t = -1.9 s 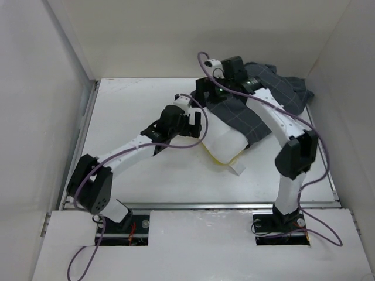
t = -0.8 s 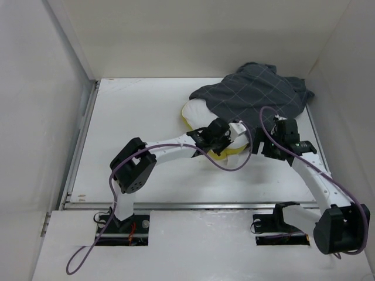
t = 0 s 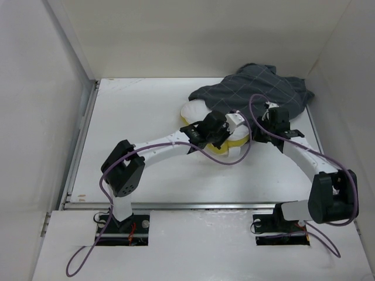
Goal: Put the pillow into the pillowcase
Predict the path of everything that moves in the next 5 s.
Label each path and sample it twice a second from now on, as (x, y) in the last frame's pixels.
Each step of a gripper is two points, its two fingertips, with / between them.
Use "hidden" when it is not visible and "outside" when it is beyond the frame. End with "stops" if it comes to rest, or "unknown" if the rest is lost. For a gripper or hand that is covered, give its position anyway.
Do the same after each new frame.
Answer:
white pillow with yellow edge: (237, 113) (247, 102) (237, 108) (235, 113) (233, 117) (234, 117) (237, 114) (237, 109) (233, 116) (231, 126) (231, 126)
dark grey checked pillowcase: (255, 100) (261, 88) (256, 100) (254, 104) (252, 108) (252, 108) (251, 104) (250, 99) (251, 111) (250, 123) (249, 122)
robot's left gripper: (225, 138)/(226, 139) (239, 109)/(240, 110) (206, 126)/(225, 131) (174, 127)/(194, 124) (169, 128)/(181, 124) (183, 123)/(186, 122) (195, 121)/(196, 121) (204, 104)/(205, 104) (191, 111)/(202, 108) (168, 122)/(185, 119) (176, 156)/(192, 160)
robot's right gripper: (250, 135)/(250, 135) (241, 104)/(241, 104) (233, 132)/(233, 132) (219, 155)/(224, 150) (196, 112)/(204, 107) (205, 109)/(205, 109) (187, 96)/(187, 96) (177, 97)/(177, 97) (179, 112)/(180, 112) (191, 105)/(202, 101) (219, 139)/(236, 135)

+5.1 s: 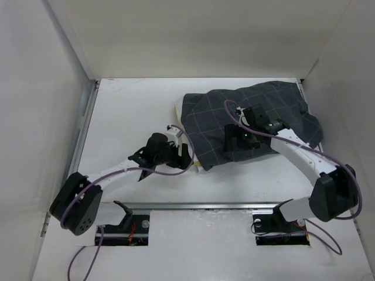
white pillow with yellow edge: (231, 126) (229, 118) (229, 114) (229, 112) (232, 109) (233, 111) (234, 116) hidden hidden hidden hidden
dark grey checked pillowcase: (248, 122) (246, 113) (245, 106) (246, 105) (250, 104) (249, 107) (244, 116) stops
robot's left gripper: (181, 158)/(193, 162) (199, 150)/(200, 150) (207, 147)/(208, 148) (207, 146)/(208, 147) (226, 128)/(226, 129) (201, 135)/(215, 141) (171, 143)/(182, 141) (153, 119)/(164, 113) (172, 114)/(174, 113) (196, 106)/(197, 106) (202, 105)/(204, 105)
robot's right gripper: (224, 150)/(242, 148) (220, 118)/(237, 117) (216, 157)/(230, 151) (222, 148)/(222, 148) (206, 146)/(206, 146) (200, 160)/(209, 148) (200, 133)/(215, 119) (182, 105)/(198, 95) (187, 108)/(188, 107) (175, 97)/(175, 97) (173, 100)/(173, 100)

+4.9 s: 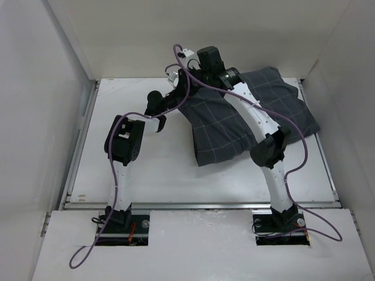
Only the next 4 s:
dark grey checked pillowcase: (246, 114) (241, 121) (239, 124) (241, 124) (241, 121) (210, 112) (209, 112) (203, 113) (194, 116)
robot's left gripper: (204, 99)/(205, 99) (174, 115)/(188, 110) (142, 142)/(148, 138) (165, 131)/(180, 125) (190, 130)/(191, 130) (134, 104)/(151, 97) (140, 136)/(154, 129) (134, 125)/(135, 124) (113, 129)/(129, 115)
robot's right gripper: (172, 94)/(172, 94) (163, 107)/(174, 101) (178, 103)/(191, 94) (202, 130)/(219, 123) (244, 110)/(264, 113) (254, 108)/(274, 114) (256, 101)/(273, 107) (256, 103)/(274, 108) (259, 101)/(277, 107)

